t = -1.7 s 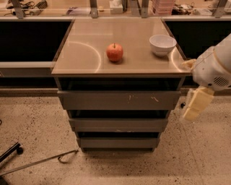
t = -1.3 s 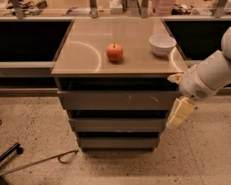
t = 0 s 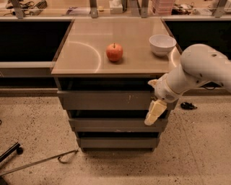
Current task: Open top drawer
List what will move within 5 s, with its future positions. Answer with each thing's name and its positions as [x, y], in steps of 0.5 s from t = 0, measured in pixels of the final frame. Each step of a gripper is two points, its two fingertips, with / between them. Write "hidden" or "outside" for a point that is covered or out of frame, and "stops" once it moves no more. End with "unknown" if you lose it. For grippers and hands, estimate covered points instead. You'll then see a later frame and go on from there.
robot gripper: [148, 83]/[148, 124] [148, 83]/[145, 123] [142, 84]/[140, 123] [136, 85]/[135, 123] [135, 87]/[133, 124] [134, 89]/[133, 125] [134, 90]/[135, 126] [132, 91]/[135, 126] [129, 92]/[135, 127] [127, 93]/[134, 128] [125, 94]/[132, 130]

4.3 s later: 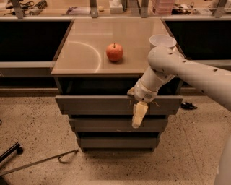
gray top drawer: [119, 98] [119, 98] [119, 99] [119, 103] [119, 110] [120, 110] [120, 112] stops
robot gripper: [128, 93]/[135, 127] [125, 94]/[133, 130] [124, 95]/[132, 131] [125, 102]/[134, 136] [126, 108]/[138, 144] [125, 114]/[139, 152] [127, 121]/[141, 163] [130, 126]/[144, 171] [128, 122]/[142, 165] [126, 120]/[139, 162] [123, 123]/[135, 164]

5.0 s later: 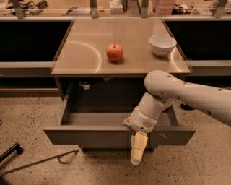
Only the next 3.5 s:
gray top drawer: [120, 113] [120, 115] [120, 119] [120, 120] [120, 121] [120, 128] stops
robot gripper: [123, 123]/[135, 164] [124, 125]/[137, 166] [125, 132]/[139, 173] [125, 134]/[140, 176] [125, 137]/[141, 180] [128, 144]/[144, 184] [128, 146]/[145, 184] [131, 150]/[150, 184]

